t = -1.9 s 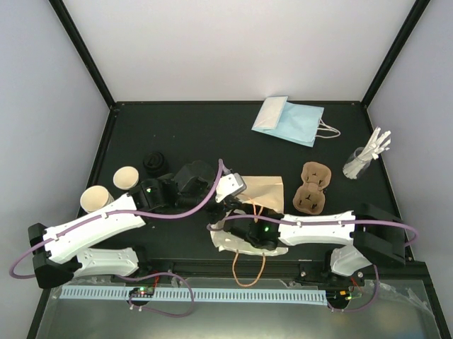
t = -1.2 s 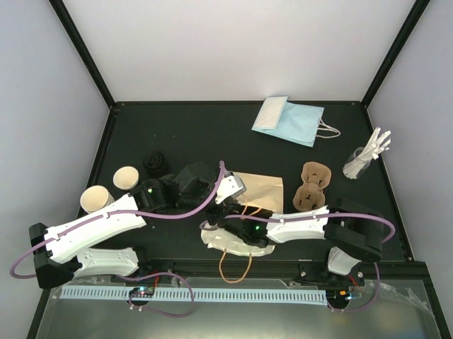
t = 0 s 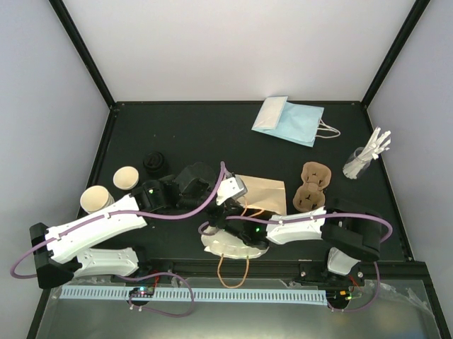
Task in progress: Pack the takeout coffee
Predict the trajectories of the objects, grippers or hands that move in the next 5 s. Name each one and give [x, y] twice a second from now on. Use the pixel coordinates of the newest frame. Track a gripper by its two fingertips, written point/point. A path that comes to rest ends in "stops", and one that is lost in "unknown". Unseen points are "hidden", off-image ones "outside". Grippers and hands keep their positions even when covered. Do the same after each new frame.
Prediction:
brown paper bag with handles: [246, 216] [248, 218] [250, 220] [252, 222] [258, 217] [260, 216] [251, 221] [241, 222] [244, 219] [248, 216] [252, 212]
brown pulp cup carrier: hidden hidden hidden [255, 206] [263, 206] [265, 208] [257, 212] [249, 212] hidden hidden hidden
left gripper: [241, 206]/[239, 208] [243, 204]/[241, 207] [245, 201]/[243, 204] [246, 194]/[244, 197] [250, 188]/[248, 191] [253, 191]/[251, 193] [245, 194]/[243, 197] [235, 204]/[233, 206] [239, 208]/[237, 211] [241, 204]/[239, 207] [246, 202]/[244, 205]
right gripper: [235, 203]/[241, 200] [239, 205]/[244, 203] [240, 210]/[245, 207] [243, 213]/[249, 211] [252, 205]/[258, 204] [251, 207]/[257, 205] [239, 214]/[244, 211] [229, 216]/[234, 214] [231, 212]/[237, 210] [236, 209]/[242, 206] [238, 206]/[244, 204]

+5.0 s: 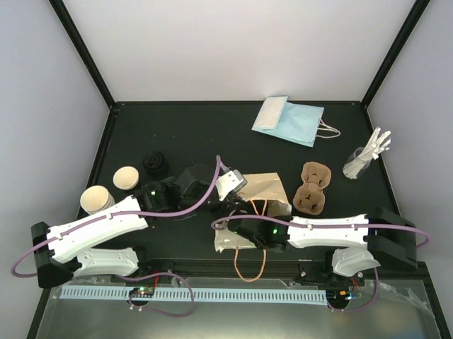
brown paper bag with handles: [252, 212] [253, 220] [252, 219] [252, 218] [251, 219] [249, 219] [247, 218] [244, 217] [245, 216] [252, 215] [253, 210]
brown pulp cup carrier: hidden [255, 208] hidden hidden hidden hidden hidden hidden hidden hidden [258, 199]
left gripper: [246, 202]/[244, 205] [246, 201]/[243, 203] [247, 202]/[245, 205] [249, 203]/[246, 206] [249, 203]/[247, 206] [249, 203]/[247, 206] [245, 202]/[243, 205] [242, 201]/[240, 203] [242, 200]/[240, 203] [248, 200]/[246, 203] [246, 190]/[244, 193]
right gripper: [239, 206]/[244, 204] [239, 217]/[245, 215] [239, 213]/[244, 211] [238, 209]/[244, 207] [237, 208]/[243, 206] [237, 207]/[242, 205] [235, 205]/[241, 203] [233, 204]/[239, 201] [234, 203]/[240, 201] [240, 206]/[245, 203] [247, 201]/[254, 199]

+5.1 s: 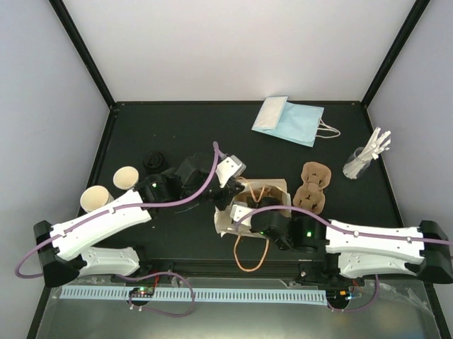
brown paper bag with handles: [253, 208] [242, 175] [227, 172] [223, 190] [224, 200] [223, 204] [222, 207] stops
brown pulp cup carrier: [258, 199] [239, 173] hidden hidden hidden hidden hidden hidden hidden [222, 201] [223, 200]
left gripper: [245, 186]/[243, 189] [229, 157]/[227, 161] [219, 164]/[217, 168] [217, 187]/[216, 190] [216, 196]/[215, 199] [215, 201]/[214, 203] [215, 204]/[213, 207] [214, 208]/[213, 210] [214, 206]/[213, 209] stops
right gripper: [249, 198]/[256, 197] [251, 179]/[256, 180] [254, 181]/[257, 183] [254, 195]/[257, 198] [253, 203]/[258, 200] [252, 209]/[260, 198] [252, 210]/[259, 198] [250, 210]/[254, 204] [232, 225]/[235, 223] [233, 217]/[237, 215] [234, 213]/[238, 210]

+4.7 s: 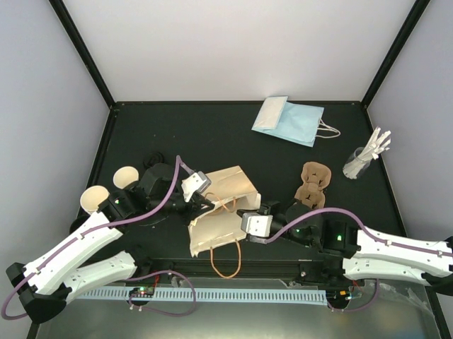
brown paper bag with handles: [223, 210] [226, 209] [228, 207] [230, 209] [232, 208] [234, 208] [234, 209] stops
left gripper: [214, 205]/[213, 208] [216, 202]/[215, 204] [219, 200]/[218, 203] [221, 201]/[220, 204] [222, 202]/[220, 205] [220, 203]/[218, 205] [220, 203]/[219, 206] [221, 204]/[219, 207] [218, 193]/[226, 212] [219, 177]/[223, 192] [219, 161]/[220, 171]
right gripper: [236, 212]/[240, 210] [231, 214]/[236, 211] [228, 208]/[233, 205] [230, 201]/[235, 196] [229, 205]/[235, 201] [227, 203]/[232, 199] [226, 201]/[232, 197] [226, 204]/[231, 200] stops

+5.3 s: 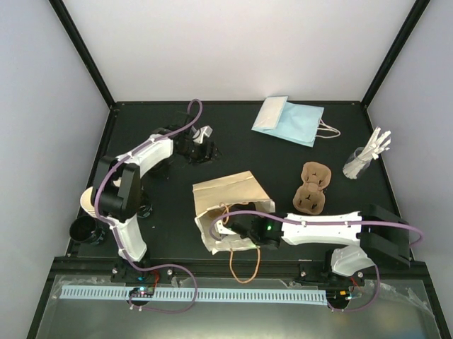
brown paper bag with handles: [233, 212] [232, 212] [231, 213] [230, 213] [230, 214] [230, 218] [230, 220] [231, 219] [229, 217] [231, 220] [235, 225]
left gripper: [219, 150]/[217, 157] [224, 158]/[221, 165] [228, 167]/[225, 173] [231, 171]/[227, 176] [232, 172]/[229, 177] [234, 176]/[231, 180] [234, 177]/[231, 182] [234, 177]/[231, 182] [234, 177]/[231, 182] [235, 180]/[232, 184] [237, 183]/[234, 187]
right gripper: [225, 206]/[231, 202] [223, 206]/[228, 202] [220, 206]/[226, 202] [218, 205]/[223, 201] [217, 204]/[222, 201] [215, 205]/[221, 202] [213, 204]/[219, 201] [214, 205]/[219, 201] [213, 207]/[219, 203] [215, 213]/[220, 209] [217, 219]/[223, 216]

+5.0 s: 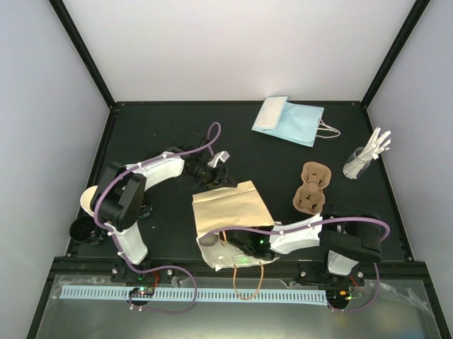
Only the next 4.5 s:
brown paper bag with handles: [235, 225] [234, 224] [234, 222] [229, 213] [230, 208] [232, 208] [238, 209] [241, 208] stops
brown pulp cup carrier: hidden hidden [227, 218] [229, 212] [233, 213] [237, 216] [243, 218] [246, 218] stops
left gripper: [237, 183]/[234, 187] [237, 184]/[234, 188] [237, 184]/[234, 189] [220, 148]/[216, 156] [205, 147]/[198, 160] [201, 158]/[193, 170] [209, 170]/[204, 179] [220, 176]/[216, 182] [224, 176]/[220, 182] [225, 175]/[222, 180]
right gripper: [217, 220]/[223, 216] [215, 215]/[220, 212] [215, 213]/[221, 209] [216, 207]/[219, 202] [219, 206]/[222, 199] [223, 209]/[226, 202] [228, 209]/[232, 202] [235, 210]/[238, 202] [235, 194]/[240, 193] [233, 174]/[241, 181]

